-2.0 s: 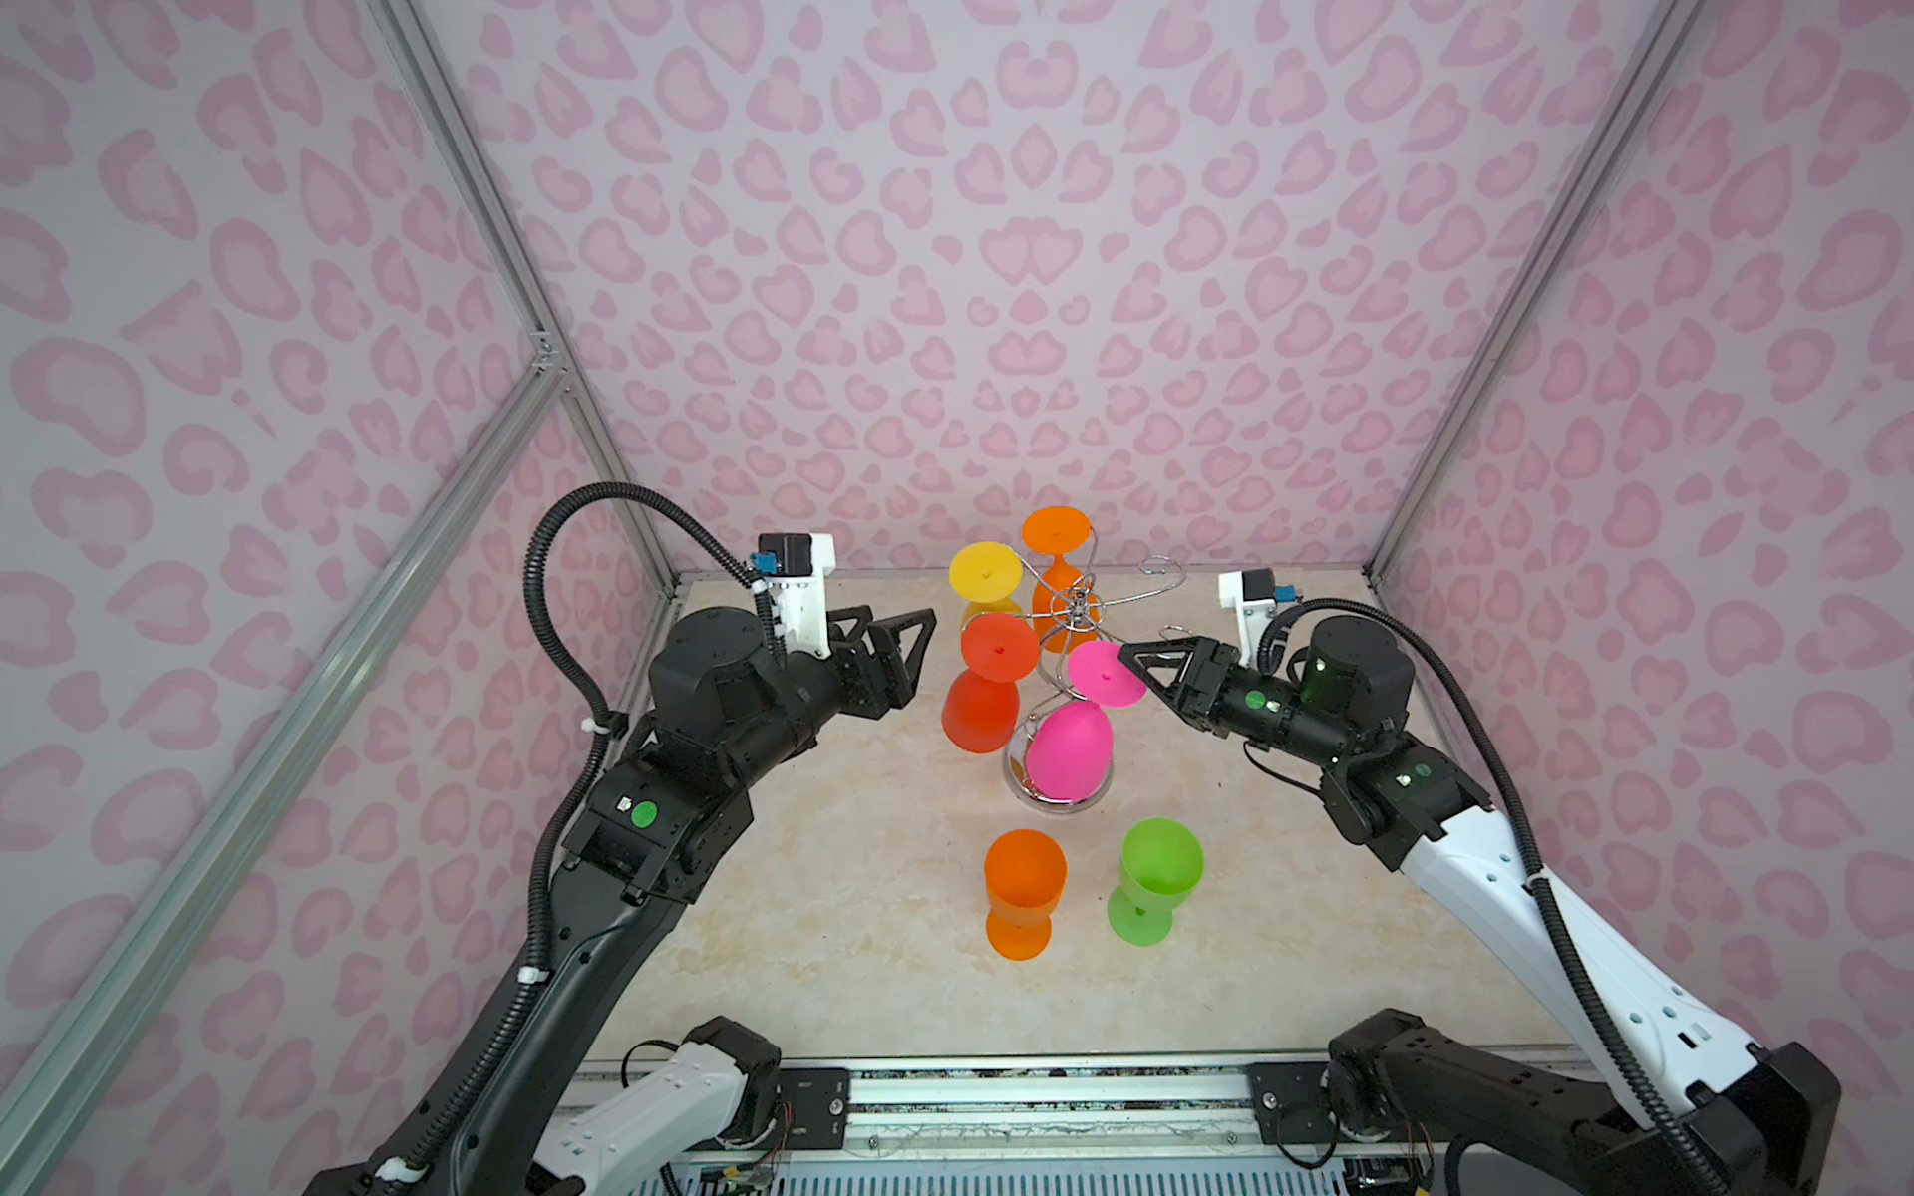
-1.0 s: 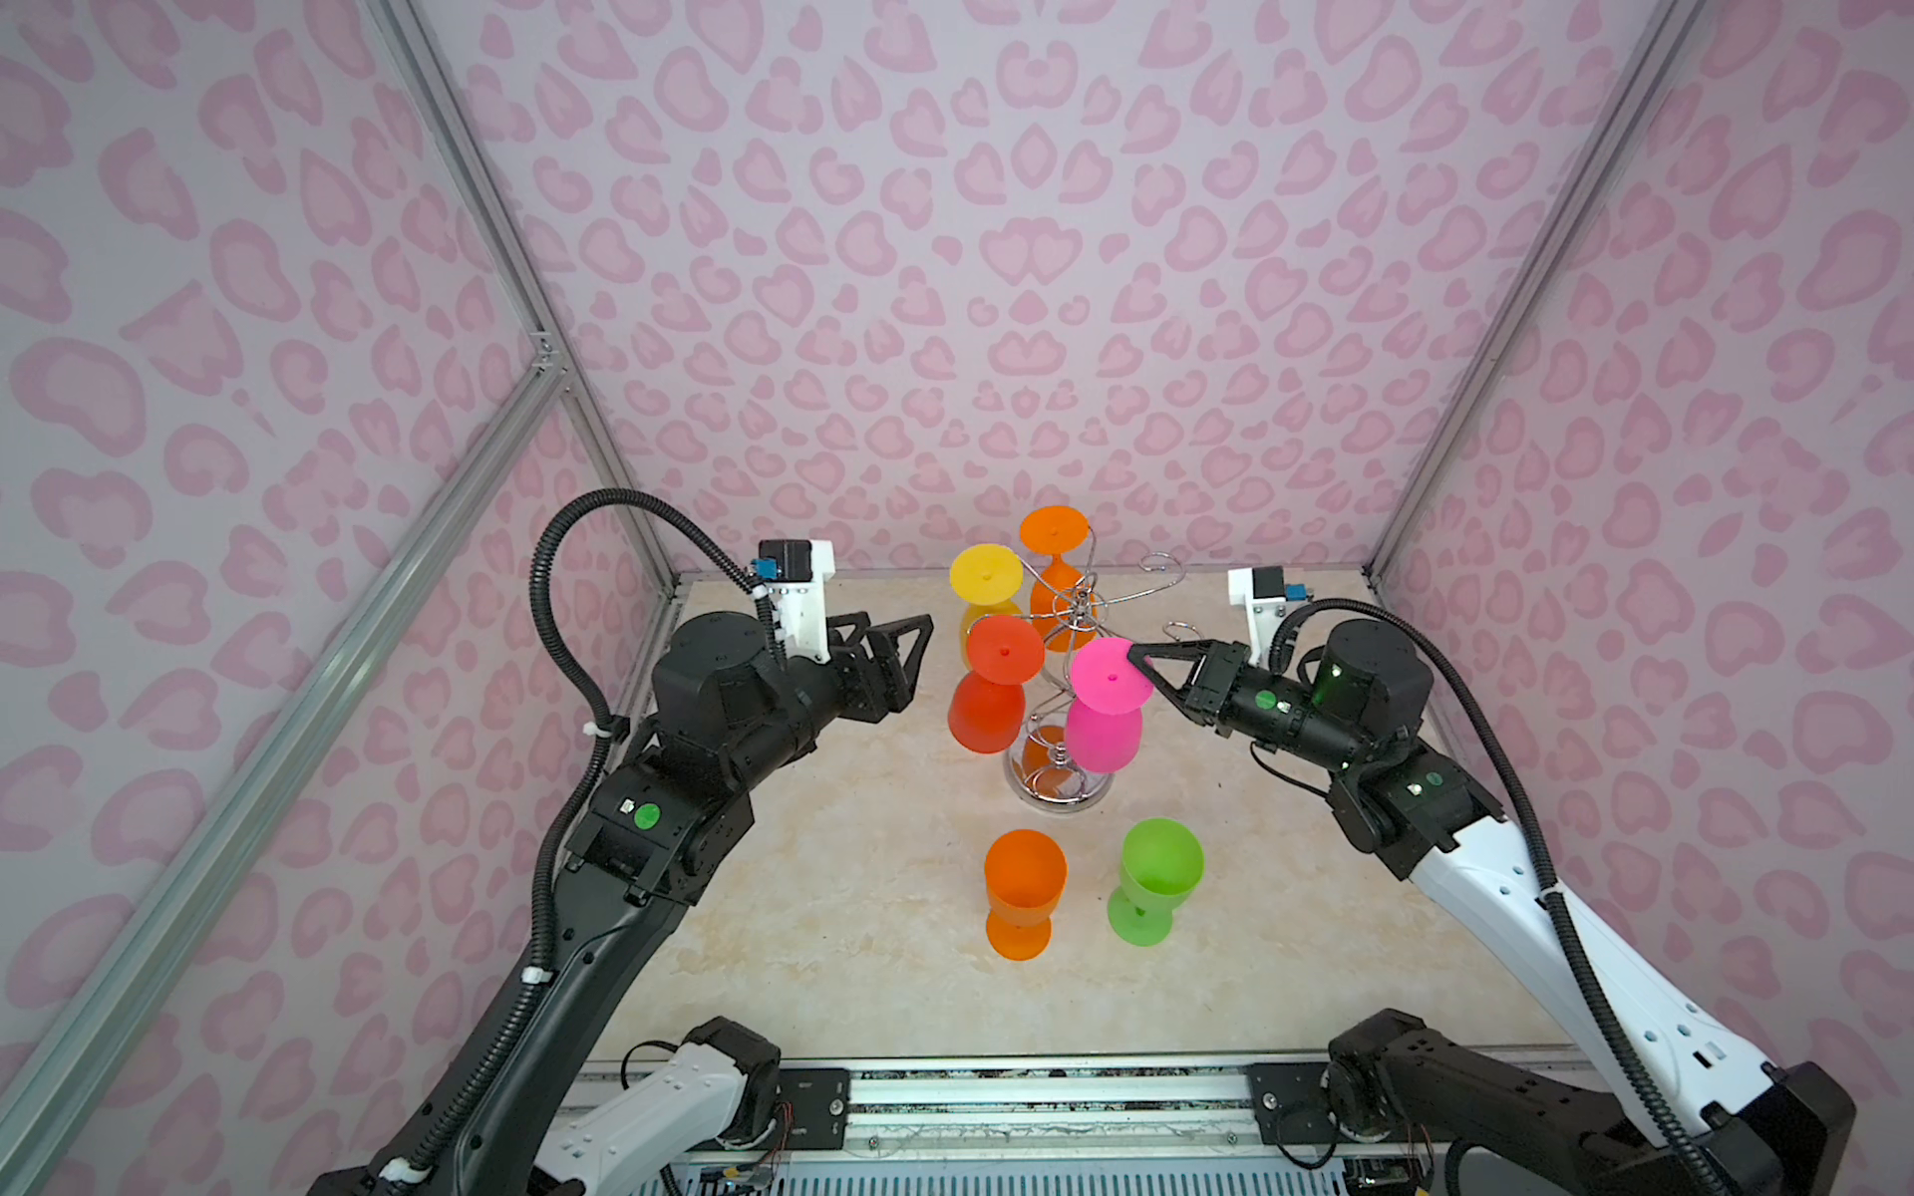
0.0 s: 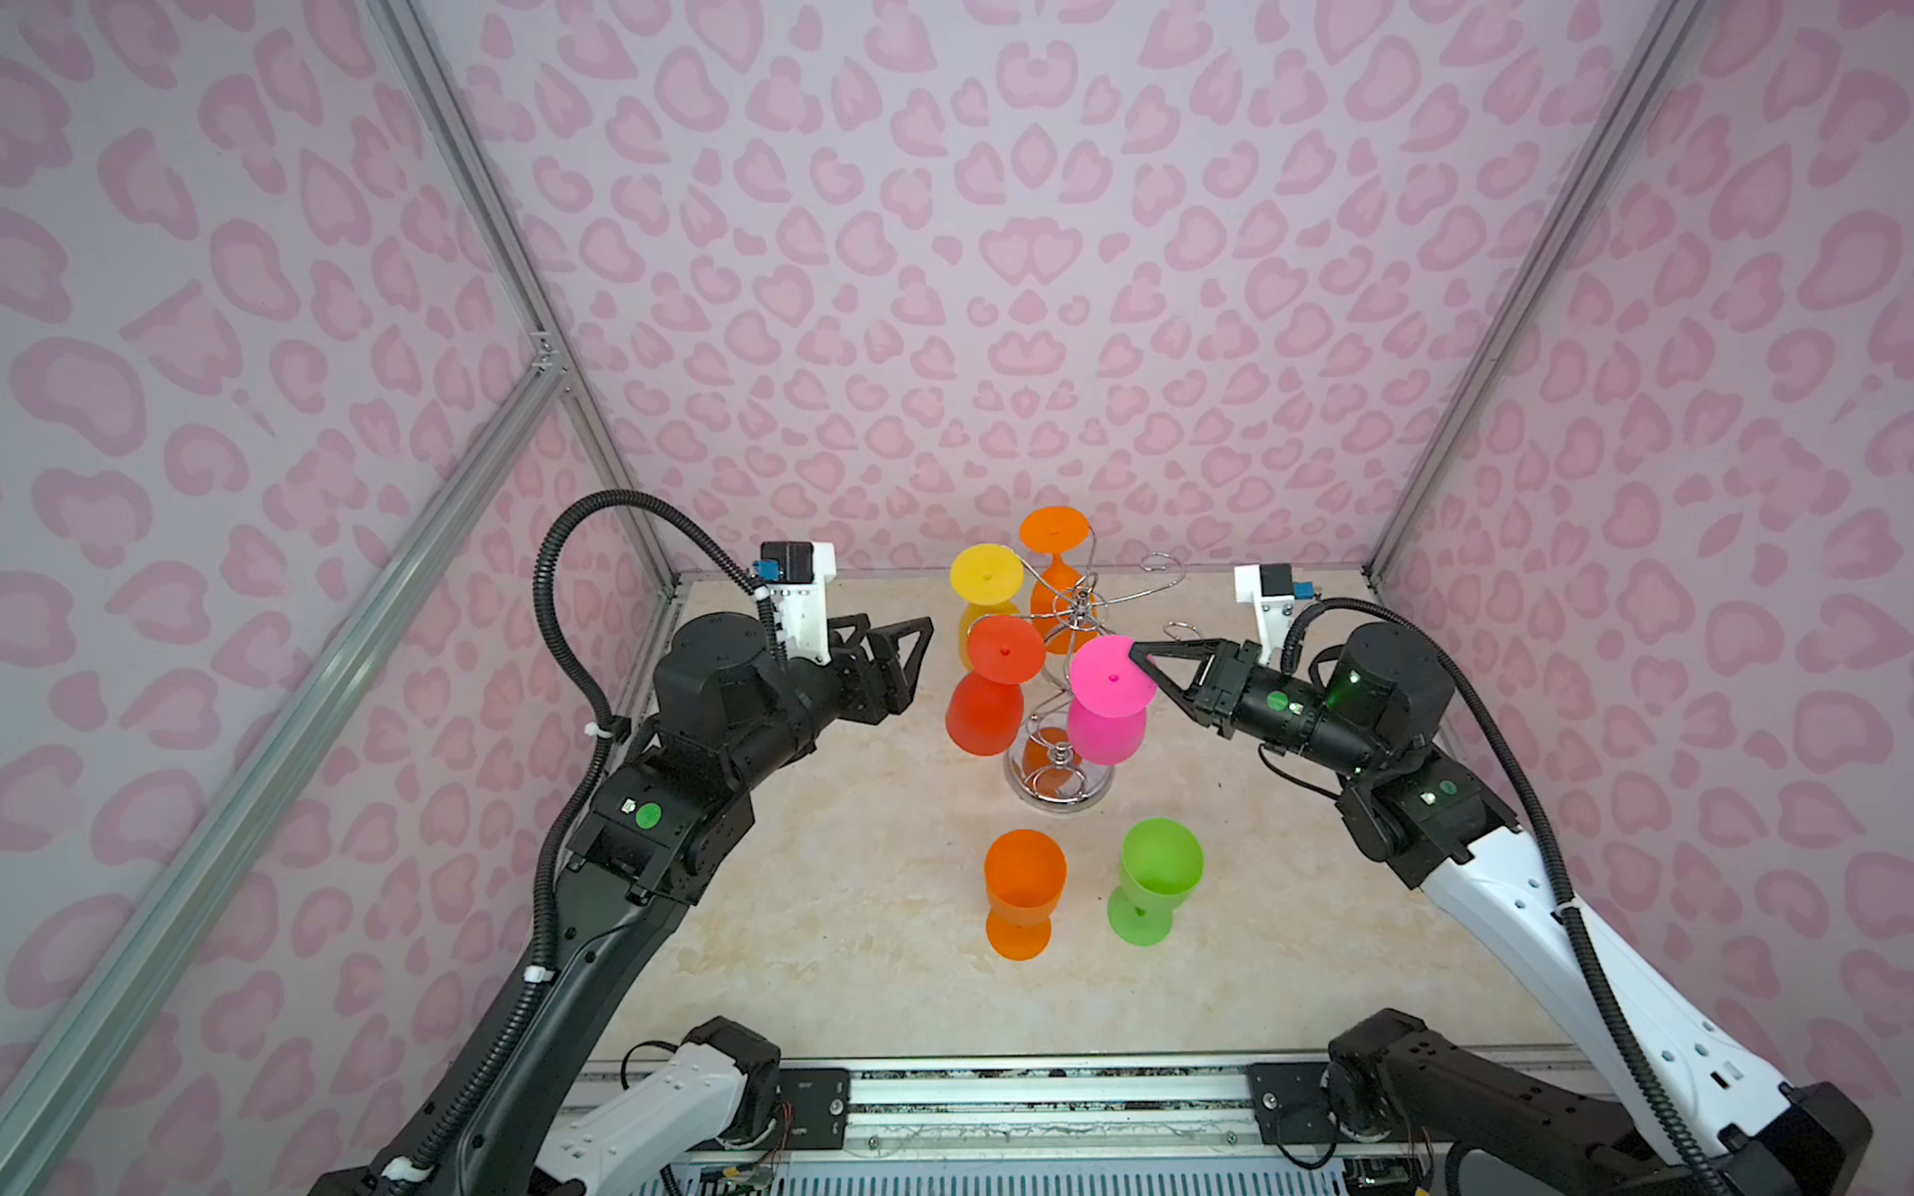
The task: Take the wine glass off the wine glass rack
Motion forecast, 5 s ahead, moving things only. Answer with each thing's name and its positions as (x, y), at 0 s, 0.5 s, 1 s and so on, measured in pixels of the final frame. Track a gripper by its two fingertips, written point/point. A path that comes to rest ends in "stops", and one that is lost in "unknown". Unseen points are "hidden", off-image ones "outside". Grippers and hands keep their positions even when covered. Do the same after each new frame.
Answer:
pink wine glass: (1106, 706) (1087, 707) (1082, 692) (1104, 680) (1161, 692) (1268, 668) (1214, 581) (1134, 499) (1059, 497) (1038, 503) (1016, 510)
robot's left gripper: (869, 619)/(929, 624) (870, 619)/(929, 625) (870, 620)/(929, 627) (869, 626)/(928, 632) (872, 625)/(930, 632) (886, 612)/(944, 621) (930, 587)/(977, 605) (970, 547)/(991, 568) (987, 533)/(987, 548) stops
robot's right gripper: (1131, 652)/(1131, 652) (1105, 651)/(1105, 651) (1091, 637)/(1091, 637) (1121, 622)/(1121, 623) (1181, 638)/(1181, 639) (1307, 624)/(1307, 624) (1352, 511)/(1352, 511) (1206, 461)/(1206, 461) (1148, 455)/(1148, 455) (1127, 456)/(1126, 456) (1133, 444)/(1132, 445)

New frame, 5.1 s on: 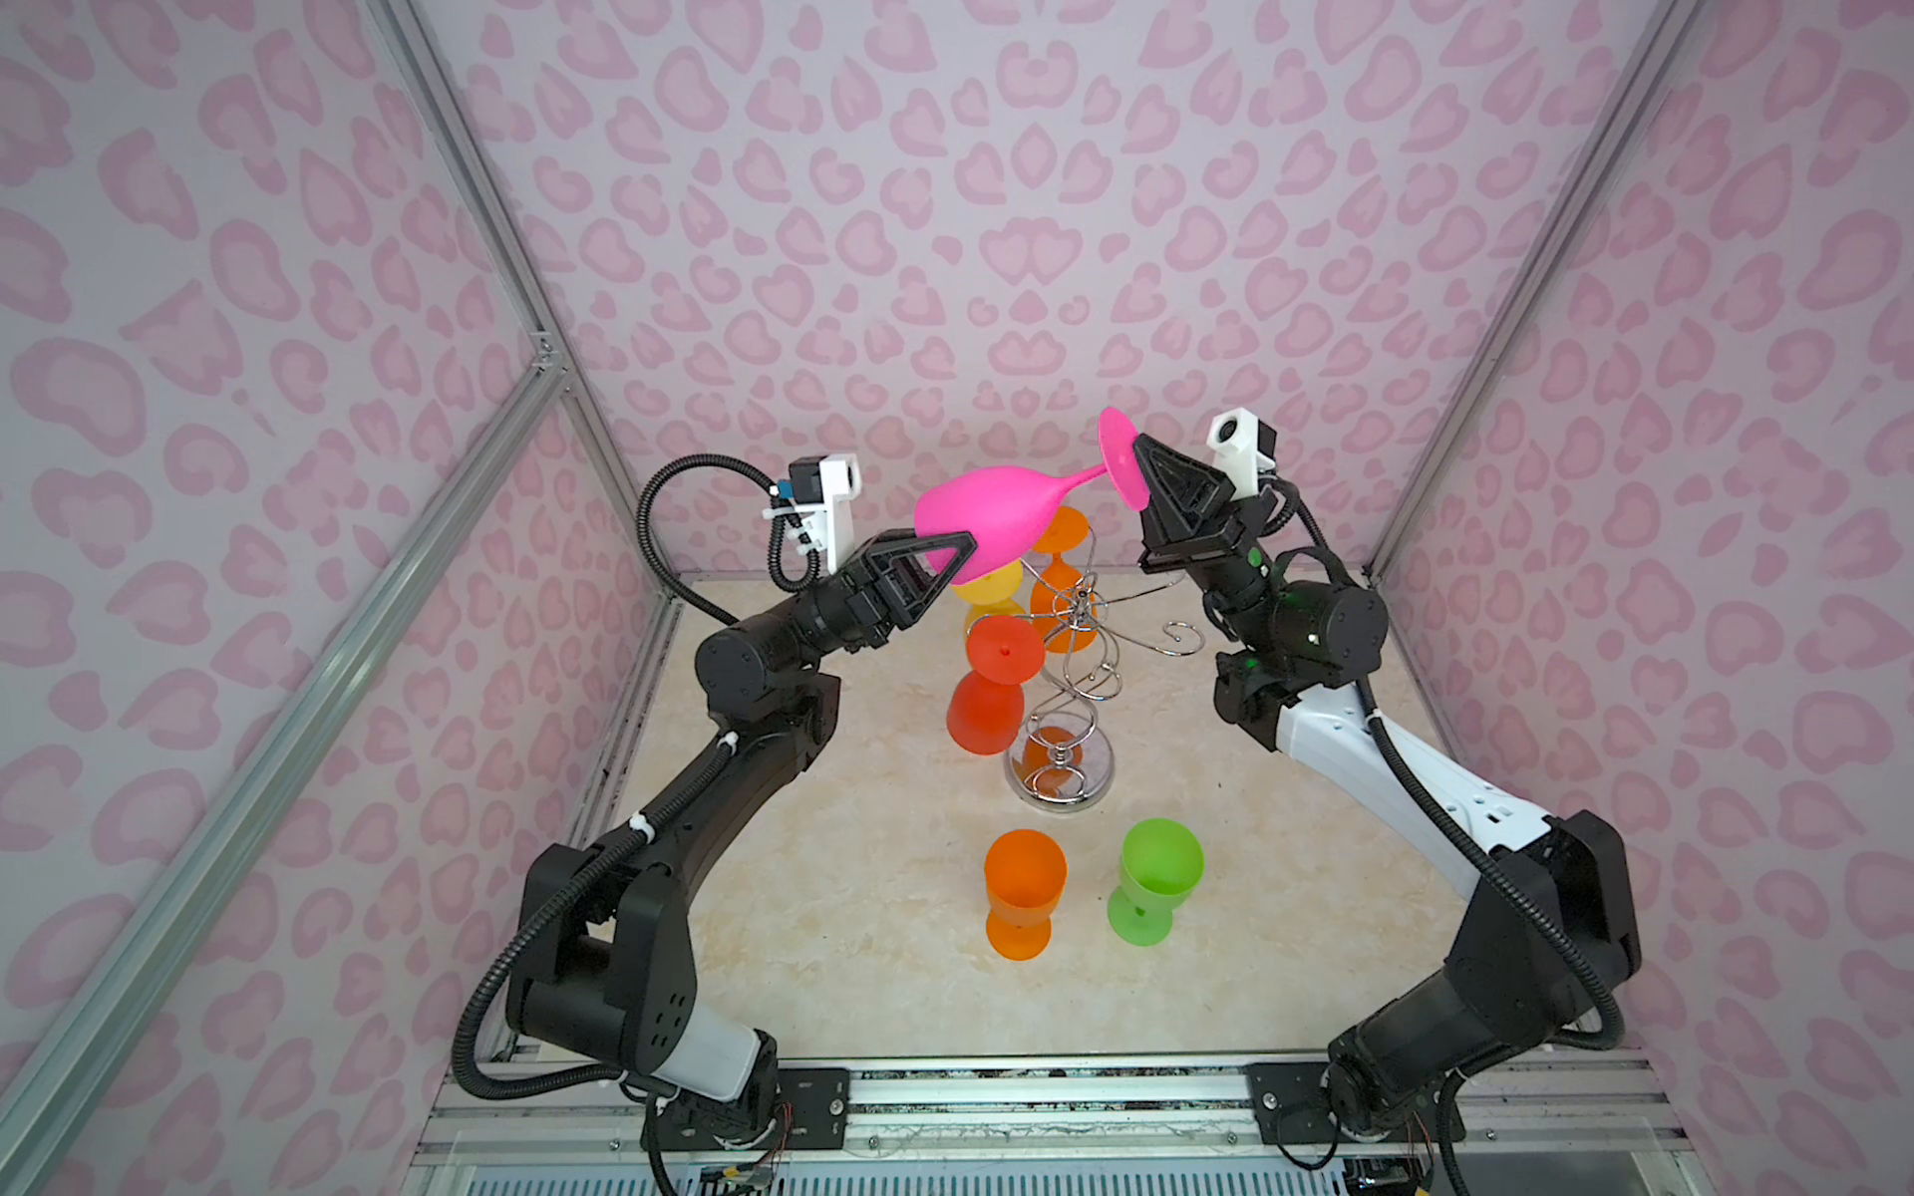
pink wine glass: (1011, 511) (1002, 520) (881, 549) (814, 655) (846, 777) (874, 842) (884, 862) stops
robot's left gripper: (976, 535)/(973, 541) (964, 550)/(963, 552) (893, 556)/(895, 558) (819, 674)/(824, 674) (862, 776)/(866, 776) (905, 841)/(909, 841) (914, 865)/(918, 866) (907, 861)/(927, 865) (901, 782)/(941, 787) (931, 688)/(962, 671) (961, 663)/(987, 643)
robot's right gripper: (1136, 442)/(1135, 443) (1179, 427)/(1145, 438) (1236, 453)/(1226, 462) (1260, 518)/(1267, 530) (1251, 522)/(1258, 535) (1247, 525)/(1254, 538) (1242, 528)/(1249, 542) (1237, 531)/(1244, 544) stops

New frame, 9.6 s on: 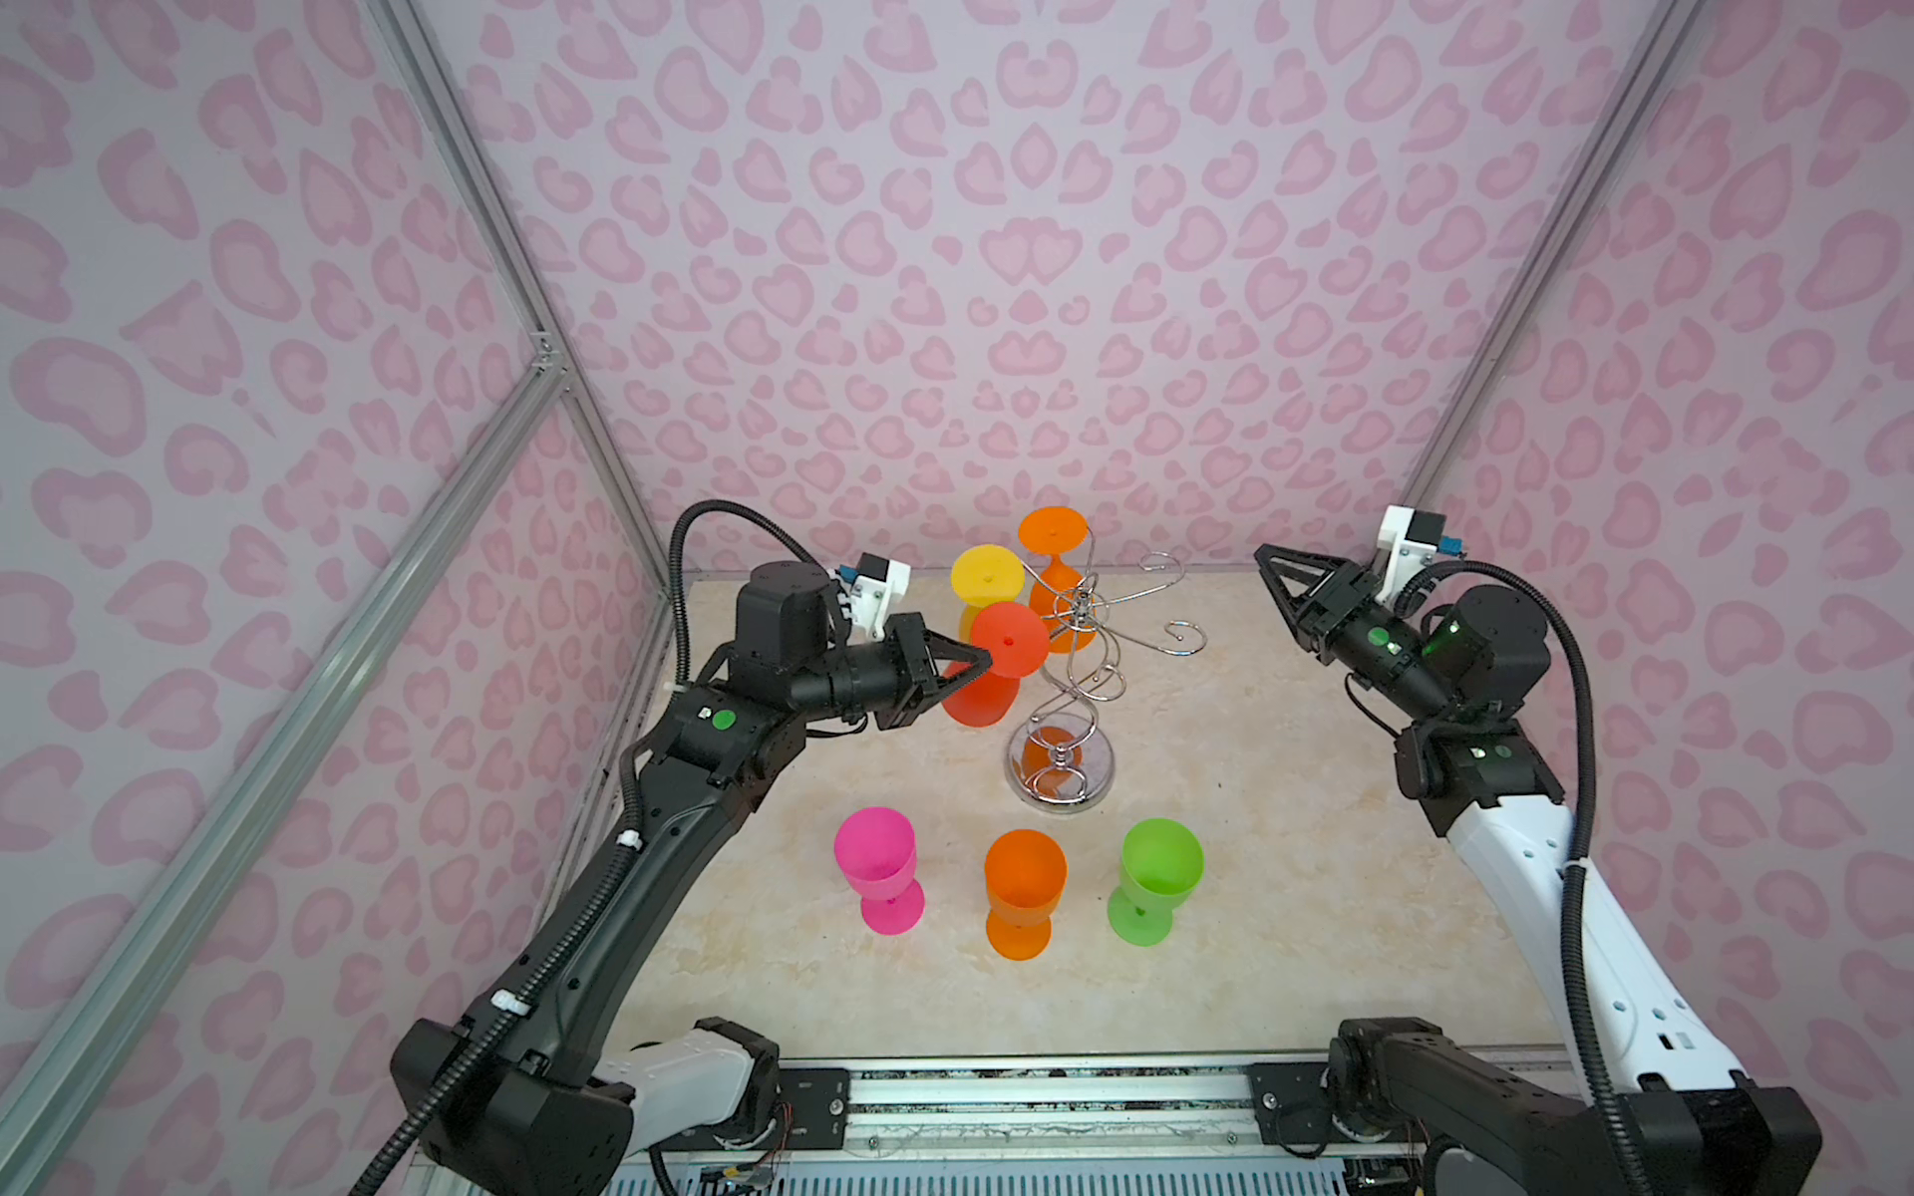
red wine glass: (990, 670) (979, 670) (972, 661) (978, 643) (996, 649) (1014, 658) (1014, 691) (1008, 697) (1017, 676) (1041, 587) (1079, 541)
robot's left gripper: (987, 660)/(988, 658) (976, 659)/(977, 657) (969, 649)/(970, 647) (974, 629)/(976, 627) (992, 637)/(994, 635) (1013, 650)/(1015, 648) (1010, 684)/(1011, 683) (996, 694)/(997, 692) (981, 687)/(981, 685) (993, 599)/(993, 598) (1017, 559)/(1016, 557)
robot's right gripper: (1260, 550)/(1263, 566) (1260, 552)/(1263, 568) (1265, 552)/(1267, 567) (1268, 555)/(1270, 570) (1268, 555)/(1270, 570) (1268, 555)/(1270, 570) (1269, 554)/(1271, 569) (1270, 552)/(1272, 567) (1252, 556)/(1254, 571) (1214, 554)/(1214, 564) (1180, 535)/(1172, 540)

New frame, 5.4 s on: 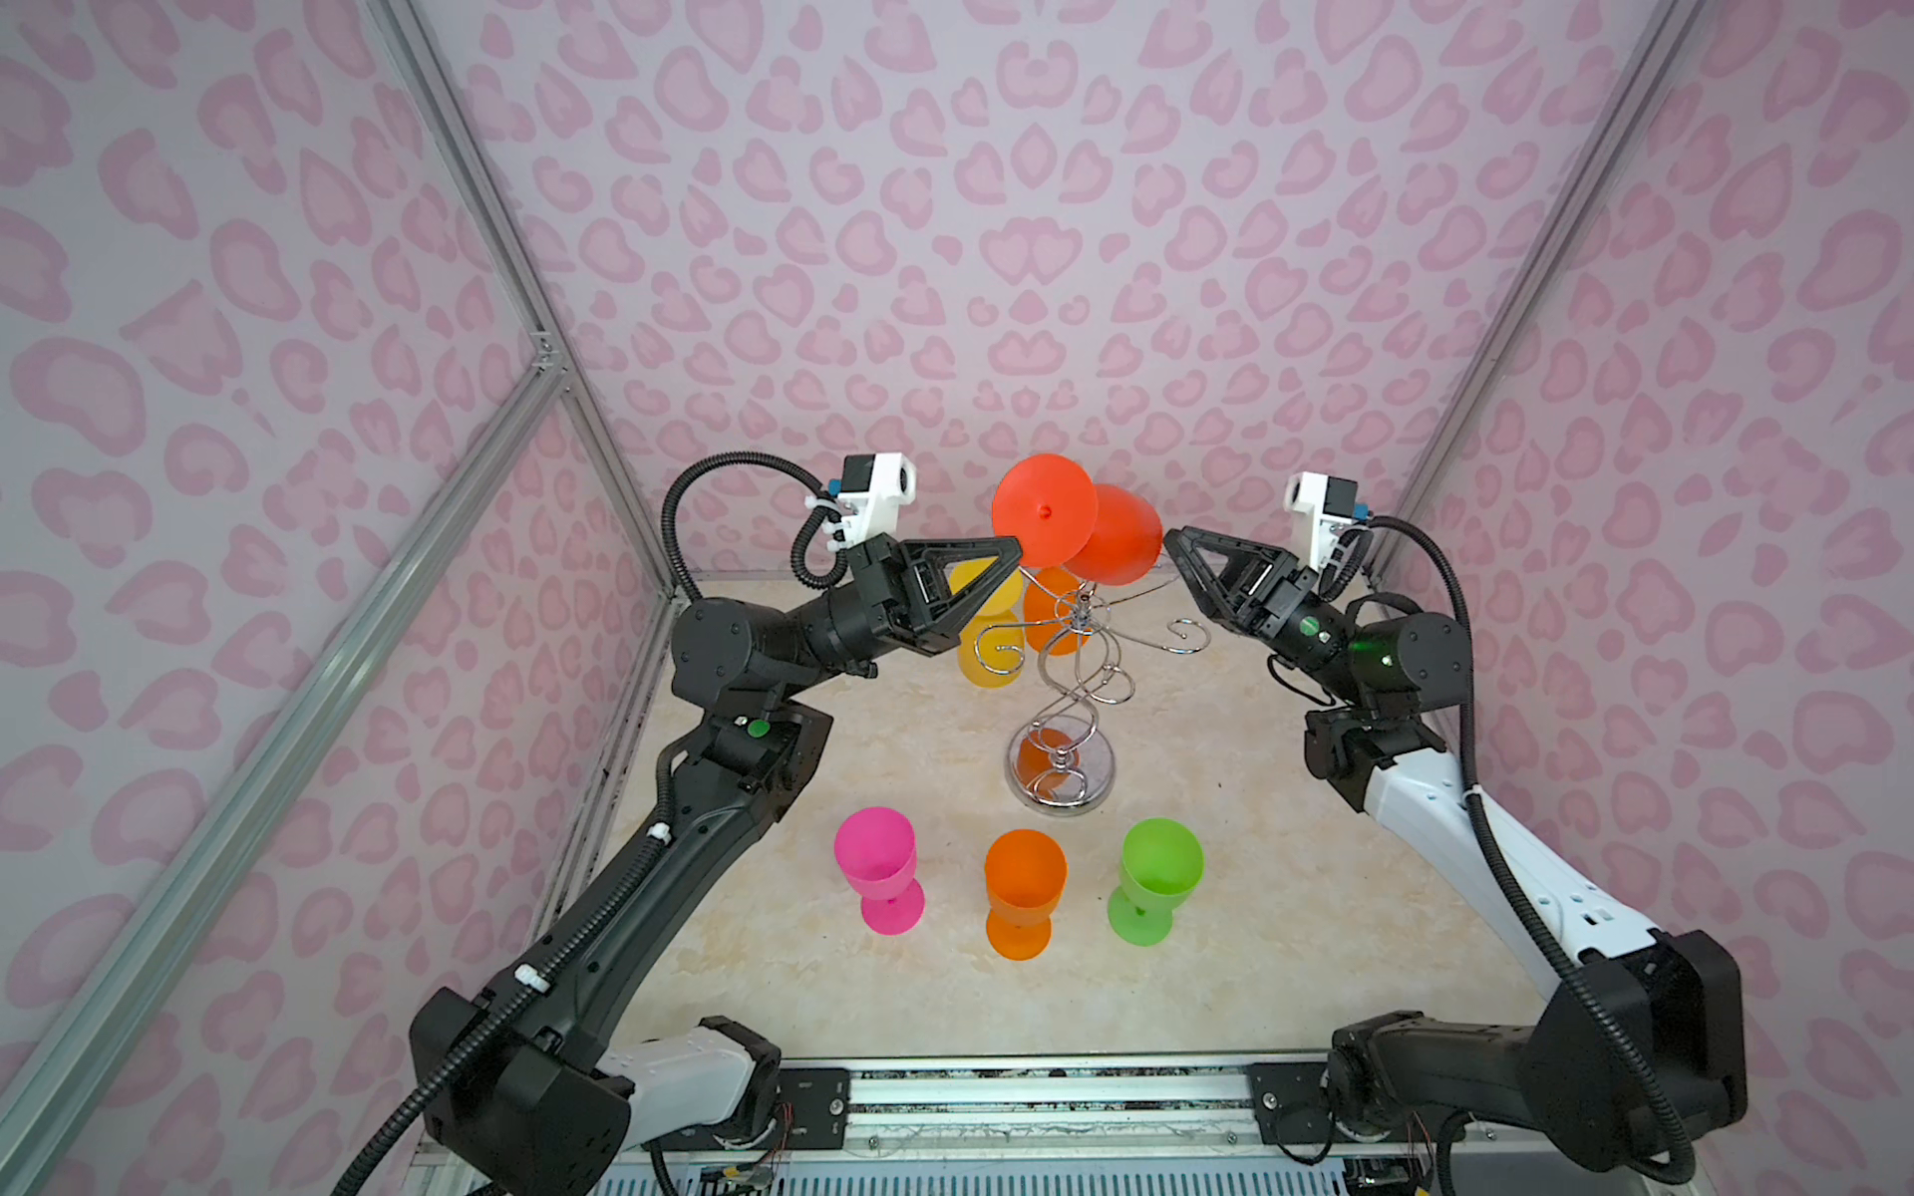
red wine glass: (1088, 526) (1095, 511) (1104, 502) (1114, 505) (1132, 493) (1223, 452) (1290, 584) (1276, 681) (1244, 759) (1236, 786) (1235, 797)
robot's left gripper: (1018, 548)/(1017, 547) (1023, 538)/(1021, 537) (1020, 515)/(1017, 514) (1008, 497)/(1004, 495) (1021, 497)/(999, 488) (1050, 531)/(1013, 514) (990, 526)/(995, 530) (946, 547)/(969, 549) stops
robot's right gripper: (1181, 534)/(1167, 537) (1160, 531)/(1147, 533) (1172, 532)/(1158, 529) (1173, 544)/(1169, 541) (1189, 532)/(1188, 532) (1240, 480)/(1240, 479) (1313, 576)/(1314, 577) (1233, 722)/(1234, 722) (1211, 772)/(1212, 772) stops

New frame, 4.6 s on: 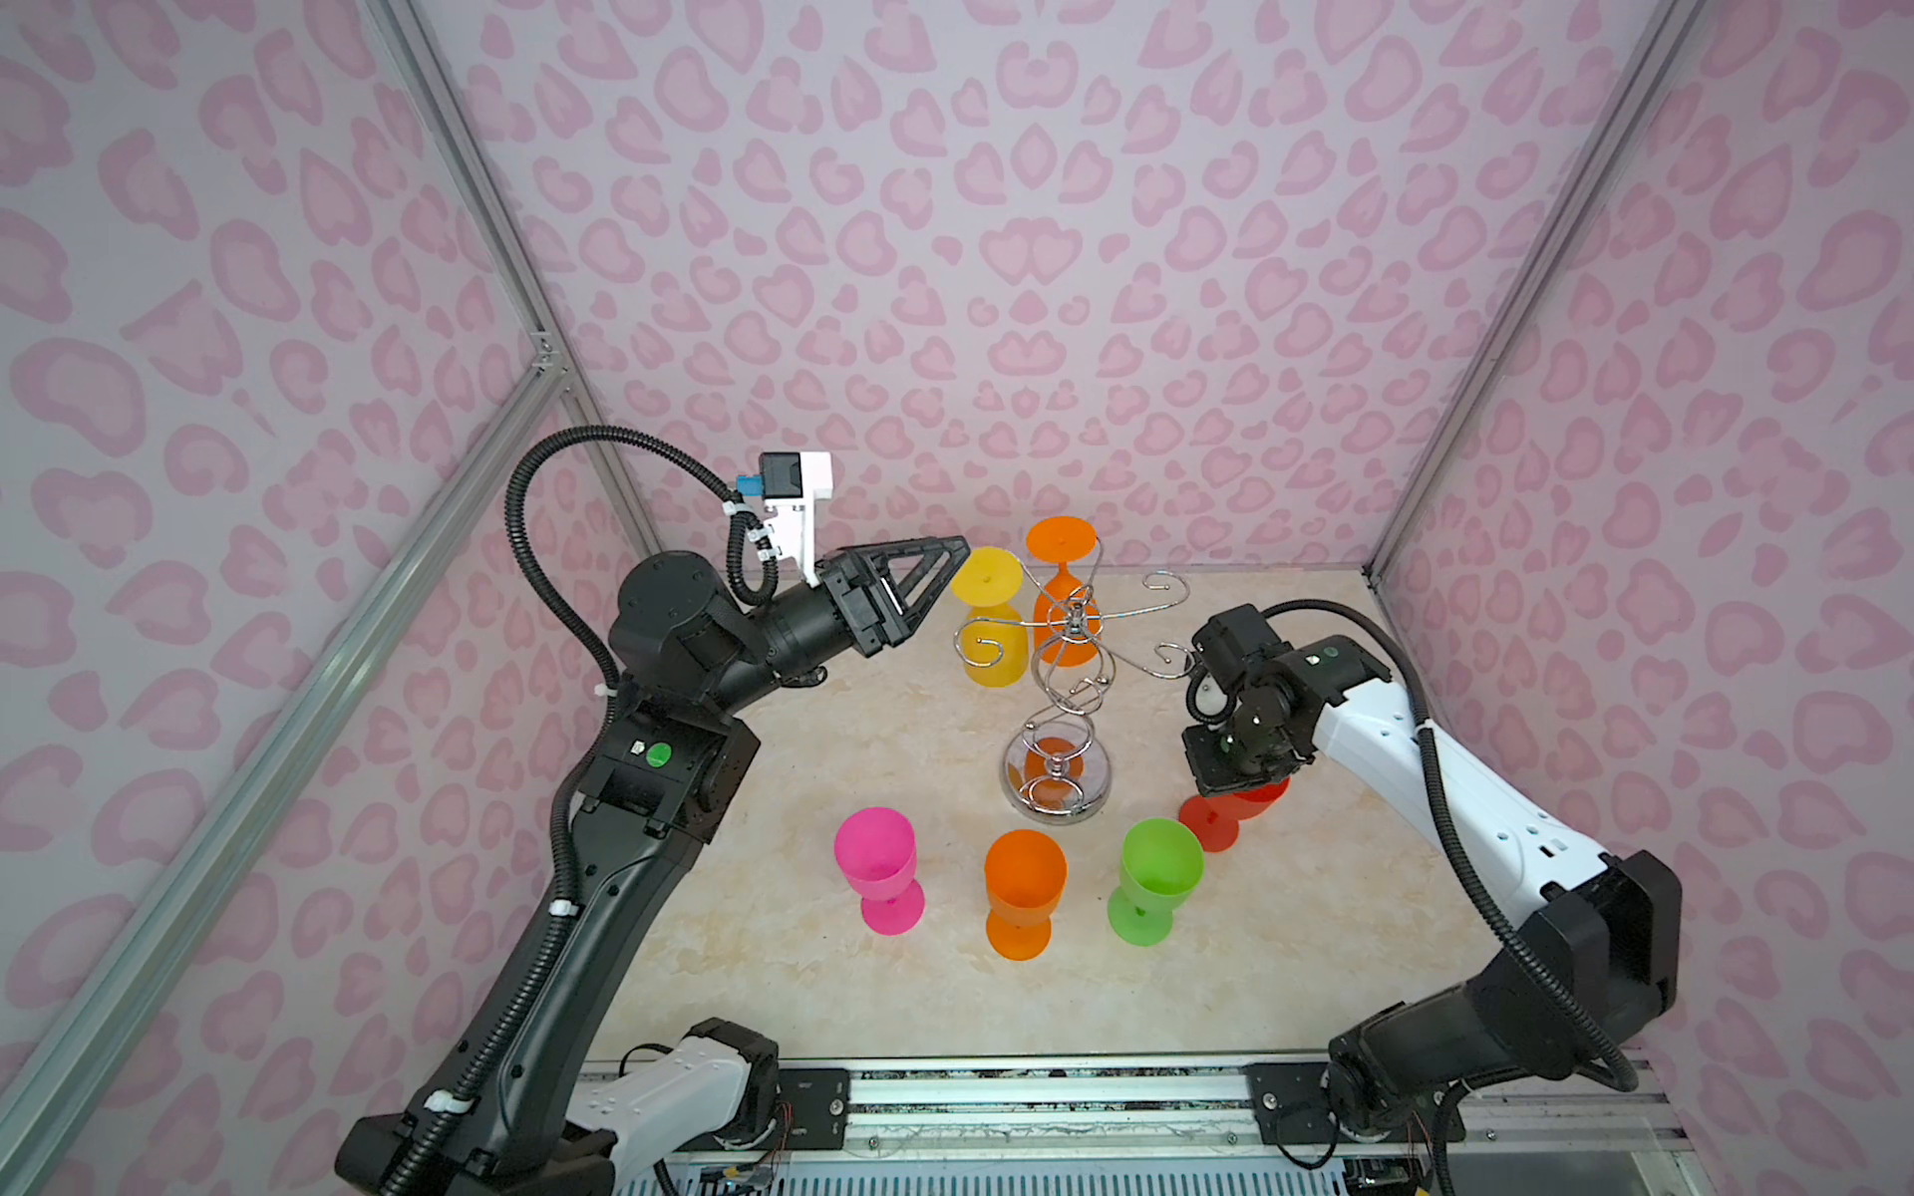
robot's left gripper: (938, 544)/(963, 545) (936, 546)/(962, 547) (917, 553)/(947, 540) (935, 577)/(962, 557) (954, 593)/(975, 577) (964, 592)/(978, 581) (967, 590)/(975, 583) stops
robot's right gripper: (1206, 782)/(1209, 781) (1200, 780)/(1222, 777) (1255, 735)/(1281, 737) (1310, 686)/(1338, 694) (1312, 684)/(1339, 693) (1306, 683)/(1332, 692) (1300, 685)/(1326, 694) stops

